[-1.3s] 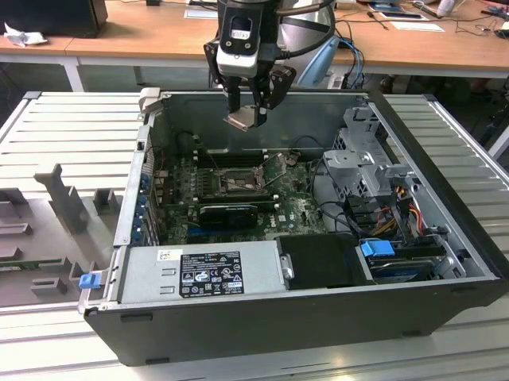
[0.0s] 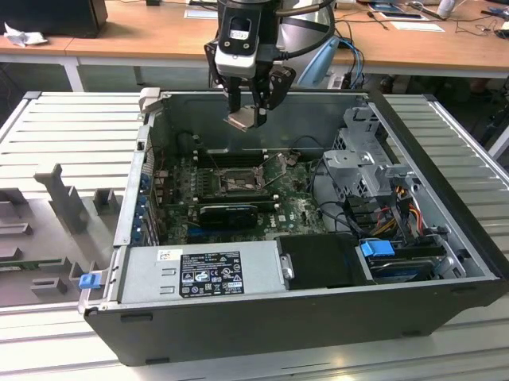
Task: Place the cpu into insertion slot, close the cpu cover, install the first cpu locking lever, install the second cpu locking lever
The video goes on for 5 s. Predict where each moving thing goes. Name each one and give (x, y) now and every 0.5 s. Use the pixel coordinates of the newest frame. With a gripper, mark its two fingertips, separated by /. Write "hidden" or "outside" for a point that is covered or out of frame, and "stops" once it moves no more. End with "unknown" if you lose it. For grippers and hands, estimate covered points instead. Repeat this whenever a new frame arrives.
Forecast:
silver square CPU: (243, 117) (243, 118) (243, 119) (244, 120) (244, 121) (244, 122) (244, 124) (244, 125) stops
gripper: (258, 126)/(237, 114) (258, 126)/(237, 114) (258, 126)/(238, 114) (258, 126)/(238, 114) (258, 129)/(238, 117) (257, 132)/(240, 118) (257, 134)/(241, 119) (256, 136)/(242, 121) stops

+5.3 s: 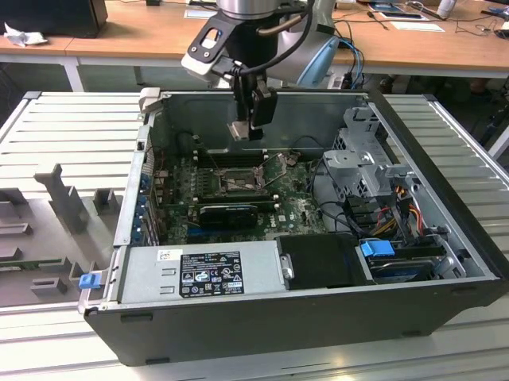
silver square CPU: (243, 129) (243, 131) (243, 132) (243, 133) (242, 135) (242, 137) (241, 139) (241, 141) (241, 143) (241, 145) (241, 148)
gripper: (254, 140)/(245, 124) (254, 141)/(245, 125) (253, 142)/(246, 126) (253, 143)/(246, 126) (252, 144)/(247, 127) (252, 146)/(247, 129) (251, 150)/(247, 133) (251, 152)/(246, 135) (251, 153)/(246, 136) (251, 155)/(246, 138) (250, 159)/(246, 142)

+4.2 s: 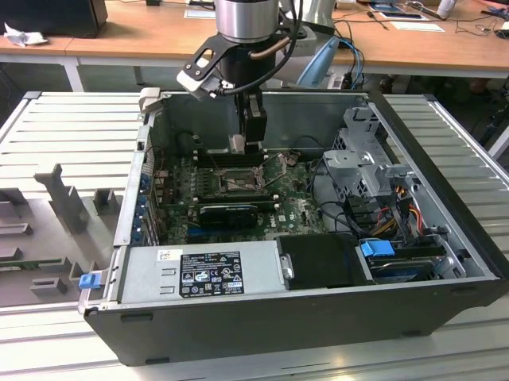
silver square CPU: (241, 144) (241, 147) (241, 150) (241, 154) (240, 159) (240, 161) (240, 164) (239, 168) (240, 171) stops
gripper: (251, 154)/(246, 137) (251, 156)/(246, 139) (250, 160)/(246, 144) (250, 164)/(245, 147) (249, 170)/(245, 153) (249, 172)/(245, 155) (248, 175)/(245, 158) (247, 178)/(244, 161) (246, 180)/(243, 164) stops

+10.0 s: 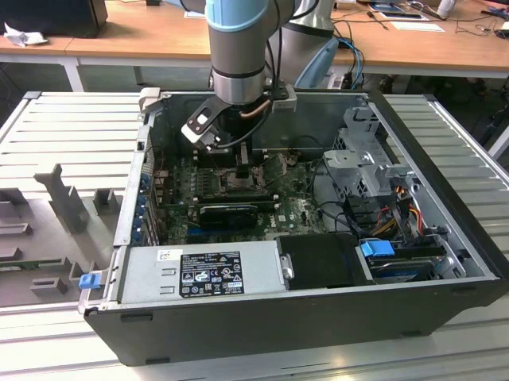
gripper: (243, 178)/(243, 178) (243, 177)/(243, 176) (244, 176)/(244, 176) (245, 176)/(245, 176) (245, 176)/(245, 176) (246, 175)/(246, 174) (247, 173)/(247, 173) (247, 171)/(247, 171) (249, 171)/(249, 171) stops

